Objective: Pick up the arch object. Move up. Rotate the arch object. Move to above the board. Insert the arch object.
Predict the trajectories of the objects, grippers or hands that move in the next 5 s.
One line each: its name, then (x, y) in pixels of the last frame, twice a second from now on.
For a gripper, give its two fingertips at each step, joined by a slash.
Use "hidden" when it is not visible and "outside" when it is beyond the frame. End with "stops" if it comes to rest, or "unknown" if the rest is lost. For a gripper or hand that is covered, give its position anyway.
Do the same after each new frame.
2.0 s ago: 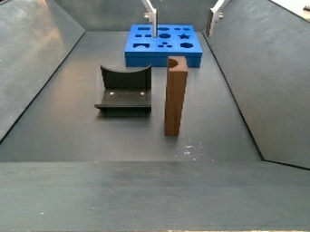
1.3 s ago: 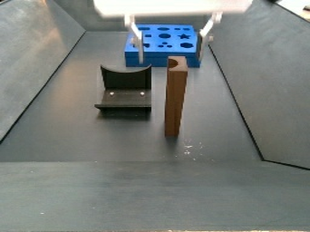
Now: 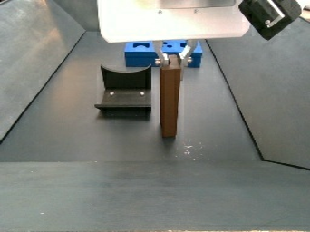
brown arch block: (170, 96) (177, 78) (183, 59) (189, 45) (191, 48) (193, 50) (194, 56) (192, 67) stops
gripper: (162, 79)/(183, 78) (164, 80)/(185, 79) (166, 54)/(190, 53) (186, 16)/(208, 16) outside (192, 10)/(212, 9) (188, 40)/(206, 40) (186, 51)/(203, 51) (186, 51)/(203, 51) (175, 48)/(213, 48) (179, 21)/(220, 22)

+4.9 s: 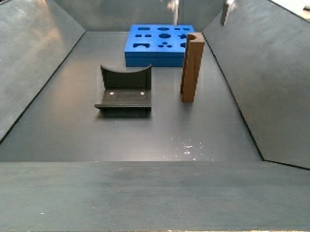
brown arch block: (192, 67) (192, 67) (192, 67) (192, 67) (192, 67) (192, 67) (192, 68) (189, 60) (183, 42) (180, 28) (177, 14)
gripper: (178, 25)/(219, 26) (179, 21)/(222, 25) (182, 19)/(220, 27) (186, 17)/(217, 29) (191, 17)/(210, 30) (196, 17)/(206, 31) (194, 39)/(201, 55) (191, 49)/(194, 56) (186, 21)/(189, 27) outside outside

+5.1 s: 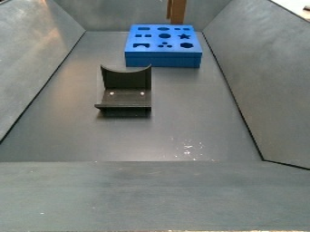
brown arch block: (177, 11) (174, 2) hidden hidden hidden hidden hidden (152, 4) (145, 8) (137, 12) (135, 15)

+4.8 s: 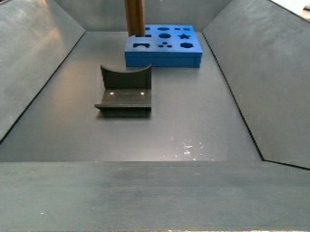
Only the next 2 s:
brown arch block: (135, 15) (137, 17) (139, 19) (138, 22) (136, 27)
gripper: outside (132, 3)/(145, 3) (132, 6)/(145, 7) (133, 6)/(146, 6) (129, 17)/(142, 17)

